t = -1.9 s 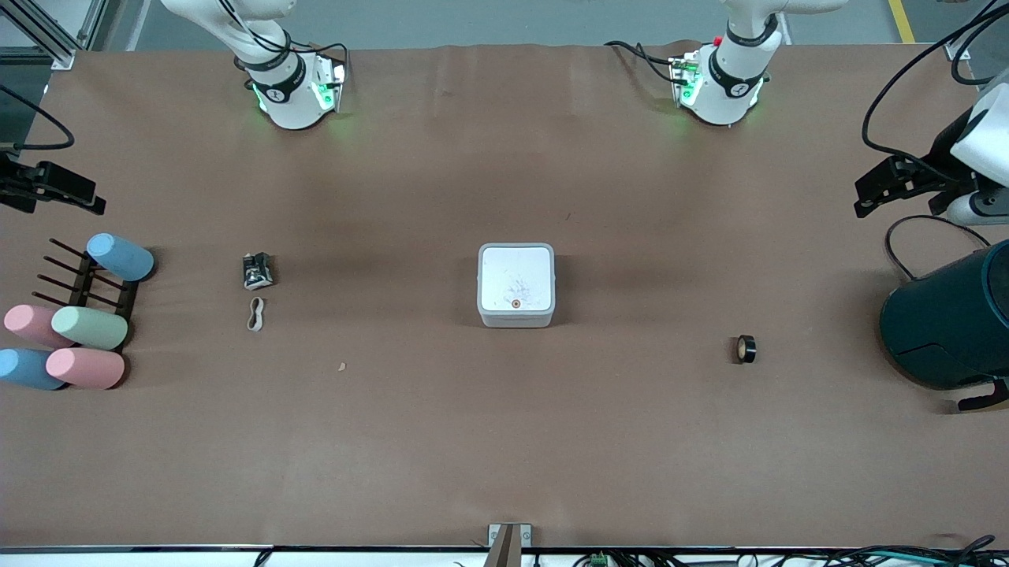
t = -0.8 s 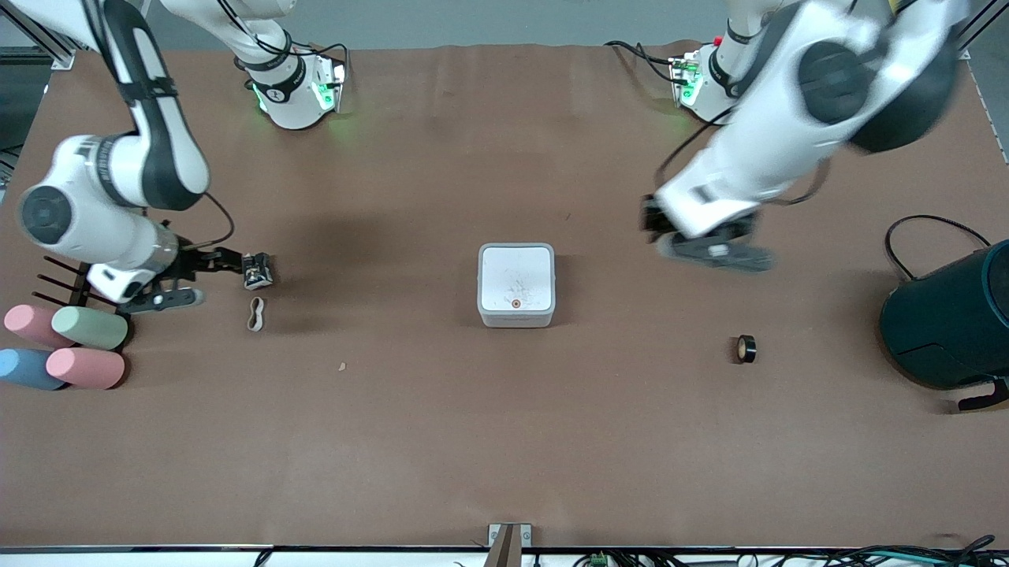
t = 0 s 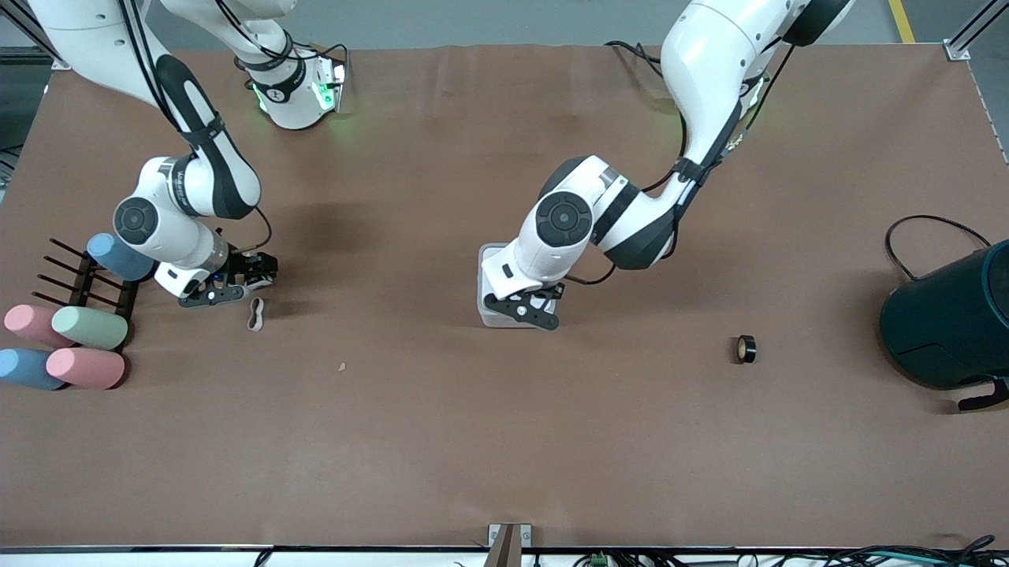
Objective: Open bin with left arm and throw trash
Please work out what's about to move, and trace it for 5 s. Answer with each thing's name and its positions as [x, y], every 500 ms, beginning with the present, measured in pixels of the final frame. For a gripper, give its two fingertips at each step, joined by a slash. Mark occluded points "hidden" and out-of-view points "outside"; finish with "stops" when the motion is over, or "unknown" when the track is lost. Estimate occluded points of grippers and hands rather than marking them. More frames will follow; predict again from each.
crumpled black packet: [257, 271] [257, 271] [324, 284] [394, 297] [464, 300] [506, 290] [512, 283] [511, 285] [499, 291] stops
robot's left gripper: [519, 292]/[519, 292] [515, 292]/[516, 292] [570, 292]/[574, 293] [700, 340]/[737, 352] [700, 346]/[743, 358] [729, 350]/[769, 358] [729, 350]/[747, 354] [712, 344]/[722, 347] [594, 307]/[604, 309] [538, 280]/[549, 280] [525, 273]/[543, 272]
robot's right gripper: [233, 280]/[271, 274] [249, 278]/[267, 275] [246, 291]/[259, 290] [346, 308]/[360, 310] [469, 316]/[484, 318] [494, 301]/[509, 303] [495, 292]/[513, 294] [478, 286]/[522, 291] [386, 296]/[429, 310] [263, 324]/[304, 331] [226, 317]/[264, 323]

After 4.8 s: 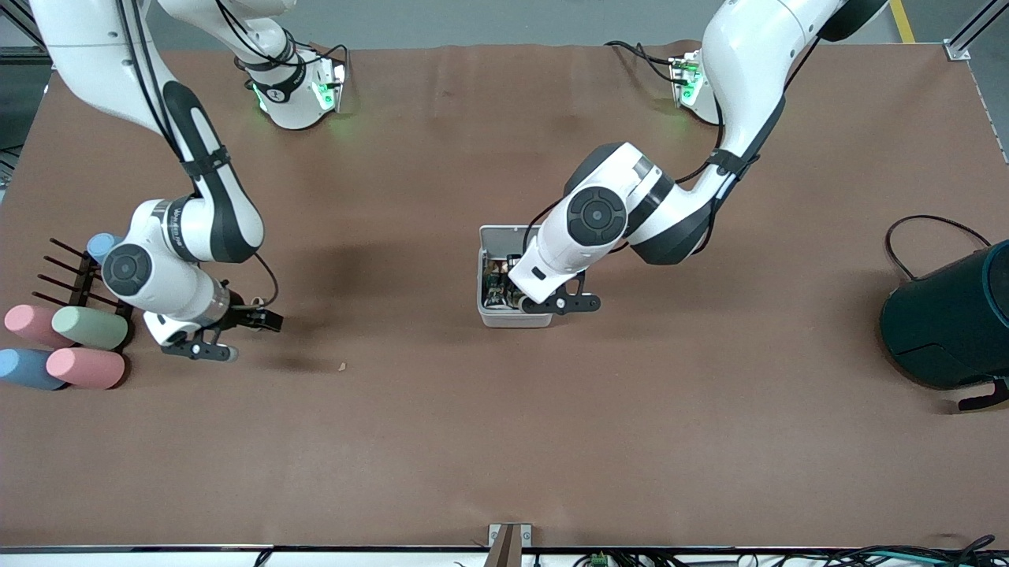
pale looped band: [257, 313] [259, 317] [261, 321] [317, 314] [424, 297] [497, 292] [514, 291] hidden hidden hidden hidden
robot's left gripper: [528, 272]/[538, 272] [520, 275]/[554, 273] [557, 296]/[604, 290] [714, 260]/[775, 264] [875, 192]/[949, 201] [870, 204]/[943, 208] [858, 209]/[928, 211] stops
robot's right gripper: [235, 323]/[275, 328] [237, 311]/[266, 315] [257, 313]/[259, 313] [304, 320]/[307, 321] [424, 293]/[427, 294] [496, 279]/[498, 280] [501, 273]/[509, 275] [487, 268]/[526, 277] [478, 268]/[520, 279] [342, 273]/[387, 294] [127, 223]/[181, 231]

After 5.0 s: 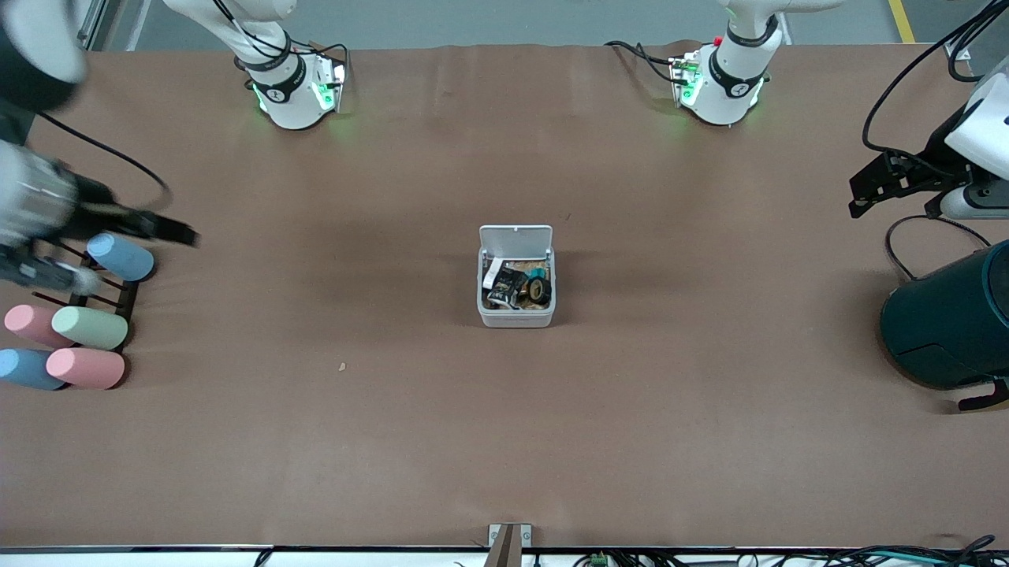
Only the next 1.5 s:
robot's right gripper: [141, 229]/[194, 239] [77, 178]/[136, 179] [105, 177]/[165, 178] [79, 178]/[141, 183]

